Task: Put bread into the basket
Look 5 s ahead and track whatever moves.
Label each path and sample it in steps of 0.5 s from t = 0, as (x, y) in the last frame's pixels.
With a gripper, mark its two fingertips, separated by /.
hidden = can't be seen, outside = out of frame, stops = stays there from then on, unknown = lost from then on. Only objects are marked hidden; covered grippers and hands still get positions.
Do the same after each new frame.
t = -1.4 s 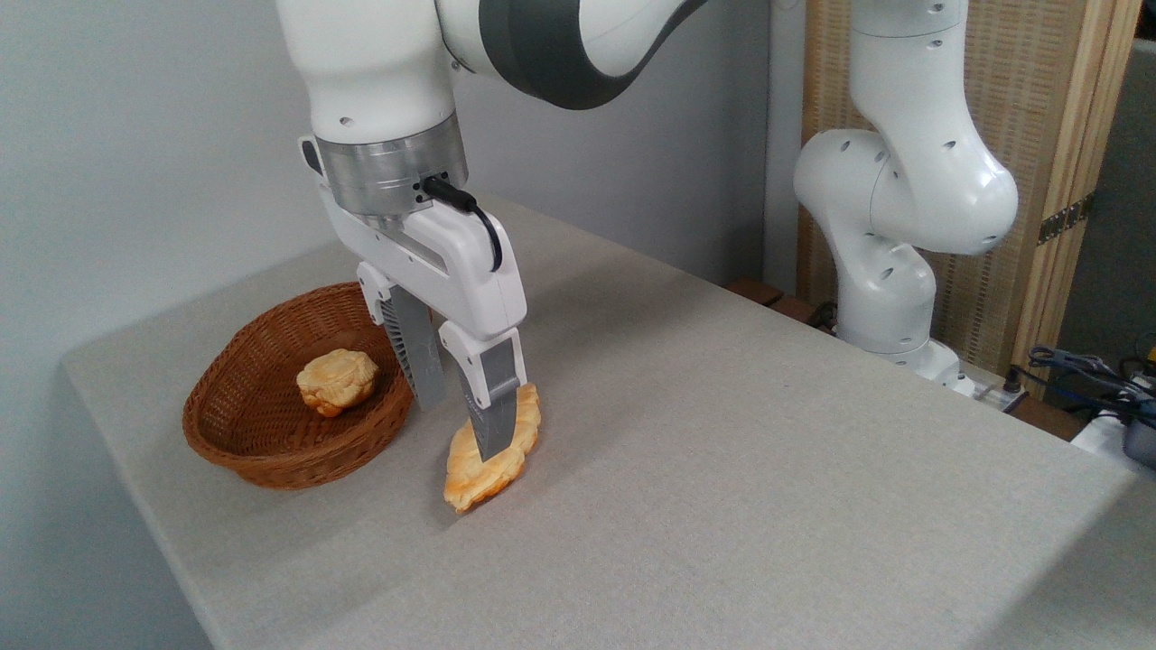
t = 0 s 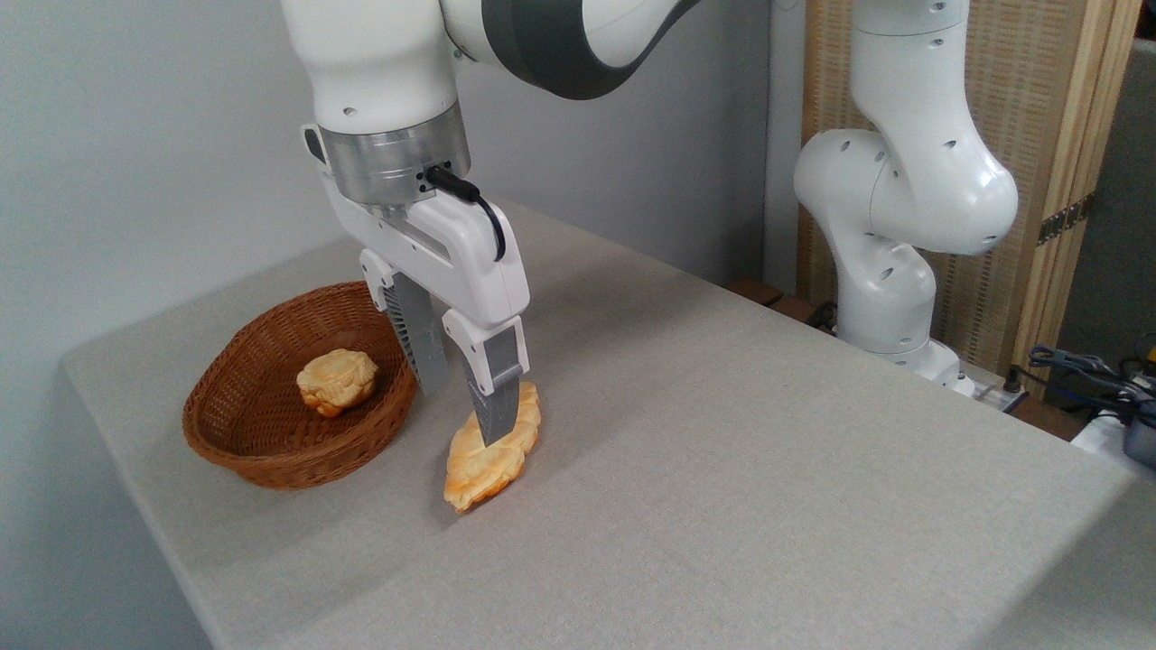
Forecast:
oval golden pastry bread: (493, 446) (493, 446) (493, 446) (493, 446) (493, 446) (493, 446) (496, 447) (501, 447) (504, 448) (497, 440) (472, 412)
robot gripper: (430, 395)/(488, 446) (434, 393)/(492, 443) (435, 392)/(493, 442) (435, 392)/(493, 442) (422, 383)/(487, 431) (415, 384)/(489, 422) (426, 402)/(499, 437) (442, 425)/(512, 458) (455, 442)/(522, 475) (465, 442)/(506, 461) (440, 411)/(482, 432)

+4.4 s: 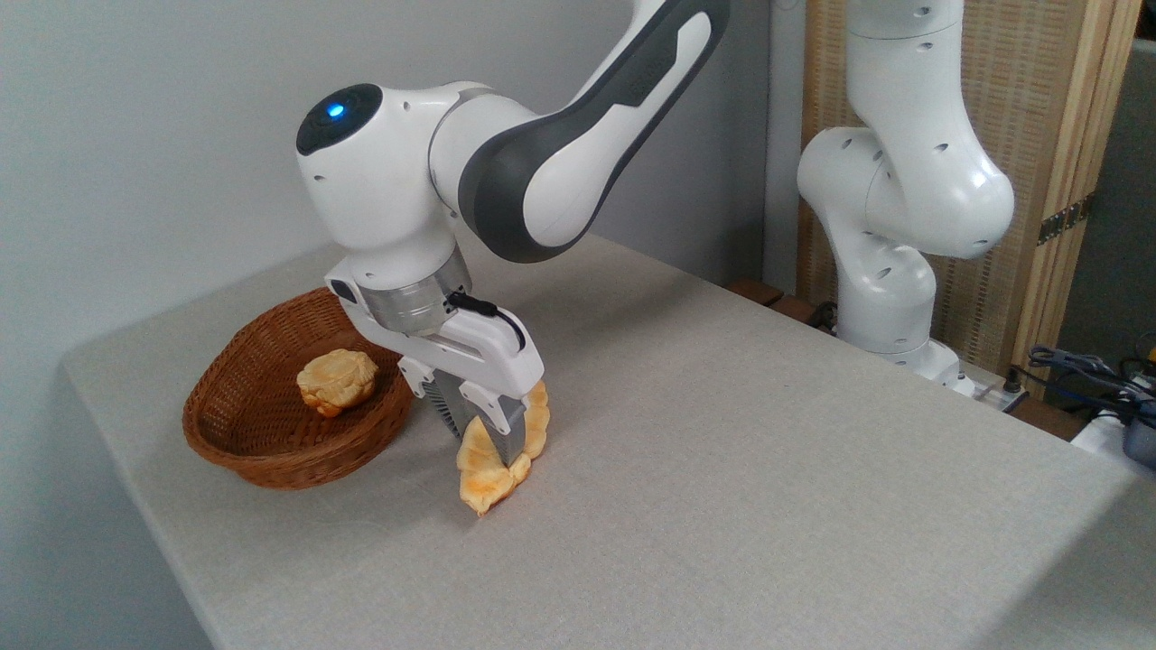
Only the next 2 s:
oval golden pastry bread: (500, 446) (486, 417) (418, 394) (350, 371) (296, 352)
robot gripper: (468, 448)/(509, 468) (453, 417)/(493, 437) (386, 387)/(436, 410) (319, 356)/(380, 384) (266, 332)/(334, 363)

